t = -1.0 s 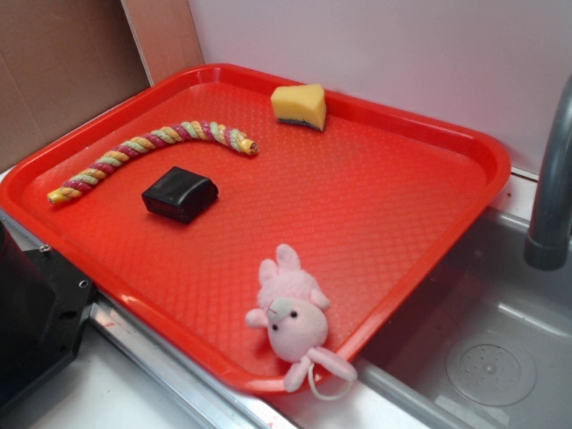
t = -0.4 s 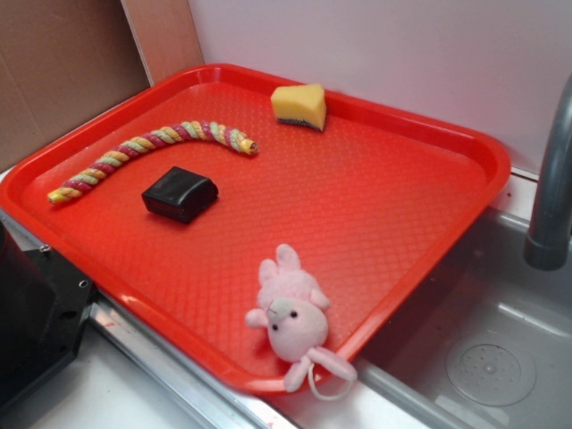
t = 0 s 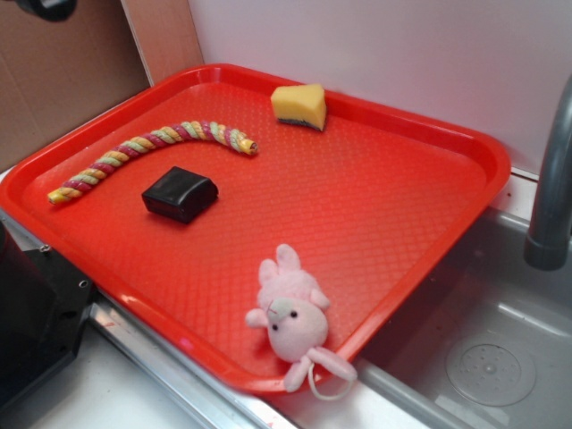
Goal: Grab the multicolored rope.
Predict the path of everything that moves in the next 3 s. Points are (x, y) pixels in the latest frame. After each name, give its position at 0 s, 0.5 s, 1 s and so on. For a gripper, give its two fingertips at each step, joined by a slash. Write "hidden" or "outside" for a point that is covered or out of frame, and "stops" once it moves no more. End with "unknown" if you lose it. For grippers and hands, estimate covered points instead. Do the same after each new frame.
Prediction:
multicolored twisted rope: (150, 141) (150, 141) (150, 141) (151, 141) (152, 141) (152, 125) (150, 90)
robot's right gripper: outside/(64, 15) (71, 48)/(109, 70) (113, 107)/(142, 127) (135, 141)/(161, 163) (151, 139)/(169, 155) (146, 135)/(160, 145) (141, 65)/(161, 71)

